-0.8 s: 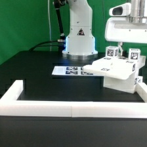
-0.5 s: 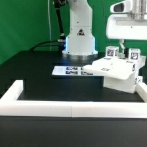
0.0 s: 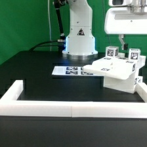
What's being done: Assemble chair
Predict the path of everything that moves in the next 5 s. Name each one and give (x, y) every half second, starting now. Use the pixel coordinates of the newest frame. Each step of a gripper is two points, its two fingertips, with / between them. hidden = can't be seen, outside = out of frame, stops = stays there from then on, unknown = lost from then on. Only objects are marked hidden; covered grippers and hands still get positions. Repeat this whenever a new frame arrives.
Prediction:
gripper: (127, 50)/outside (122, 54)/(145, 55) (128, 54)/(138, 55) (128, 54)/(138, 55) (129, 54)/(138, 55) (130, 54)/(136, 55) (131, 54)/(135, 55) (134, 54)/(134, 55) (133, 54)/(135, 56) (129, 54)/(143, 56) (124, 54)/(144, 55)

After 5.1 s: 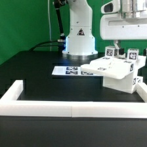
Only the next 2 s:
gripper: (123, 55)/(144, 55) (122, 55)/(144, 55) (128, 55)/(138, 55) (129, 55)/(138, 55) (129, 55)/(137, 56)

